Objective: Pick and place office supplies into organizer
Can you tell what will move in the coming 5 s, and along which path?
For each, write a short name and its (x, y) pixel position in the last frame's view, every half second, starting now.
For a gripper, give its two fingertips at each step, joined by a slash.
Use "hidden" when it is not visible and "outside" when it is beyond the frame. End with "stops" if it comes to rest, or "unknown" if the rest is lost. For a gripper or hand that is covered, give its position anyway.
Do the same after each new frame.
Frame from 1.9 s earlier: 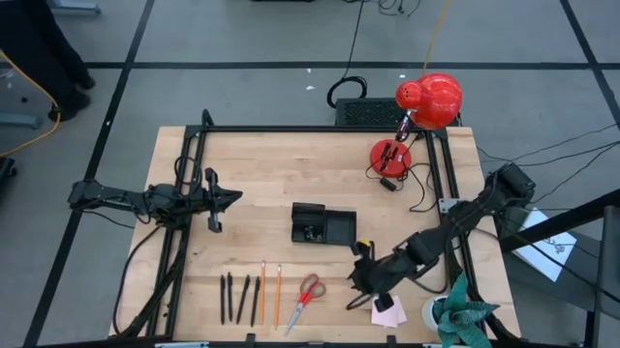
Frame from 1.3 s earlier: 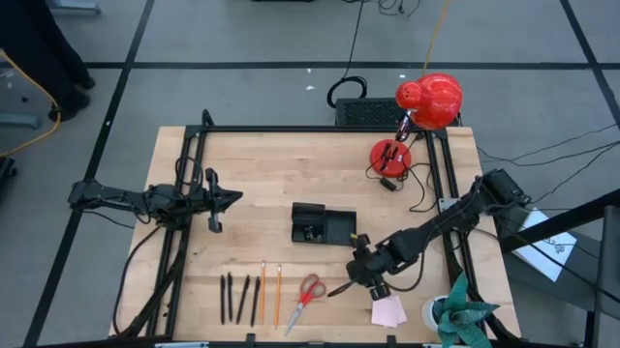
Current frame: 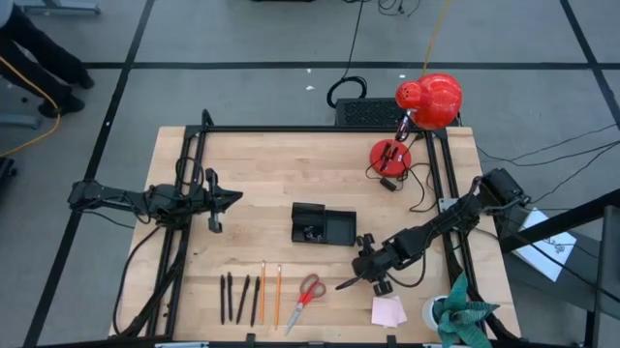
robot's right gripper: (360, 275)/(358, 268) (349, 277)/(349, 274) (329, 279)/(329, 278) (312, 259)/(312, 258) (300, 228)/(300, 227) (301, 229)/(301, 228) (308, 228)/(308, 226) (307, 230)/(308, 223) (303, 229)/(305, 220) (311, 240)/(311, 233) (338, 226)/(338, 226)

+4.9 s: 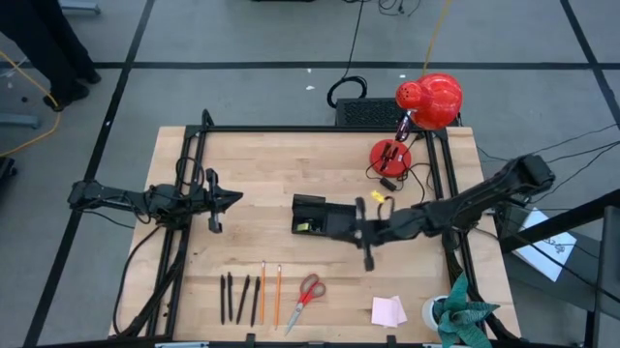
robot's left gripper: (244, 194)/(244, 196) (244, 195)/(244, 196) (244, 193)/(244, 194) (244, 193)/(244, 195) (245, 195)/(245, 196) (242, 194)/(243, 196) (245, 228)/(245, 230) (265, 249)/(265, 251) (289, 284)/(290, 286) (284, 288)/(285, 289) (284, 276)/(286, 277)
robot's right gripper: (332, 234)/(332, 234) (354, 229)/(354, 229) (368, 220)/(368, 220) (376, 219)/(376, 219) (390, 219)/(390, 219) (392, 230)/(392, 230) (393, 228)/(393, 228) (393, 211)/(393, 211) stops

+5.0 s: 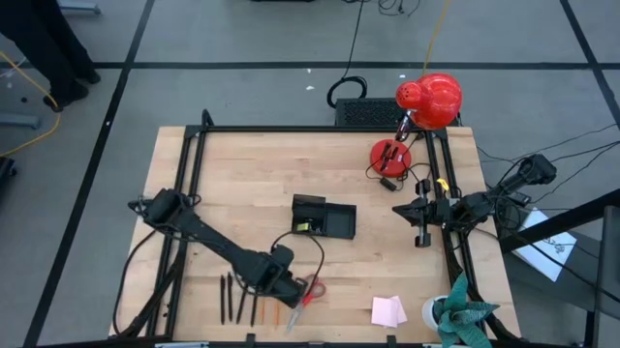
robot's left gripper: (284, 276)/(286, 277) (279, 273)/(289, 280) (277, 275)/(289, 282) (276, 275)/(288, 282) (275, 276)/(285, 282) (277, 278)/(281, 281) (284, 273)/(287, 276) (295, 264)/(298, 267) (288, 274)/(291, 277) (290, 277)/(293, 280) (285, 271)/(294, 282)

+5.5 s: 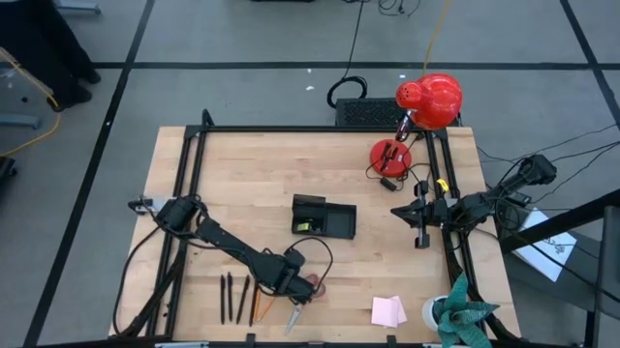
orange pencil: (276, 295) (274, 292) (276, 285) (282, 278) hidden hidden hidden hidden hidden hidden (315, 203)
black pen: (254, 302) (248, 298) (239, 293) stops
robot's left gripper: (283, 273)/(290, 280) (287, 273)/(288, 273) (292, 267)/(292, 268) (304, 258)/(305, 259) (331, 236)/(331, 237) (350, 195)/(351, 197) (358, 191)/(359, 193) (339, 190)/(339, 191) (328, 193)/(329, 194) (324, 192)/(326, 196) (322, 196)/(323, 204)

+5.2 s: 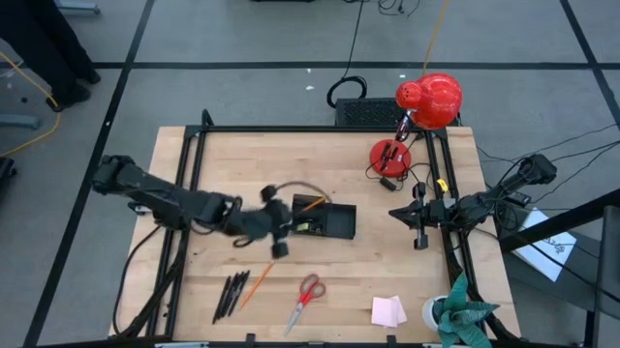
orange pencil: (258, 283) (258, 283) (258, 283) (258, 283) (256, 280) (254, 277) hidden (301, 242) (313, 214) (312, 201) (311, 205)
black pen: (222, 300) (222, 300) (222, 300) (222, 300) (213, 292) (204, 285) stops
black pen: (228, 296) (228, 296) (228, 296) (228, 296) (223, 291) (218, 287) stops
robot's left gripper: (302, 214)/(304, 221) (272, 247)/(276, 251) (263, 259)/(272, 269) (264, 264)/(271, 272) (267, 264)/(268, 265) (275, 262)/(275, 263) (294, 253)/(294, 254) (320, 236)/(320, 238) (338, 193)/(339, 195) (328, 188)/(329, 190) (320, 195)/(321, 197)

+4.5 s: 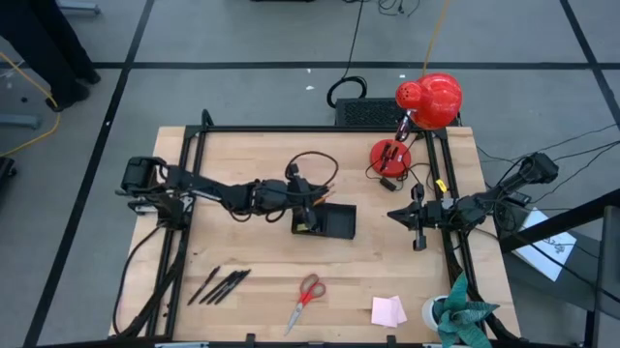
robot's left gripper: (328, 188)/(329, 190) (320, 195)/(321, 197) (320, 198)/(321, 203) (313, 213)/(314, 223) (264, 264)/(266, 273) (222, 273)/(228, 280) (214, 280)/(220, 287) (211, 280)/(218, 287) (211, 271)/(218, 278) stops

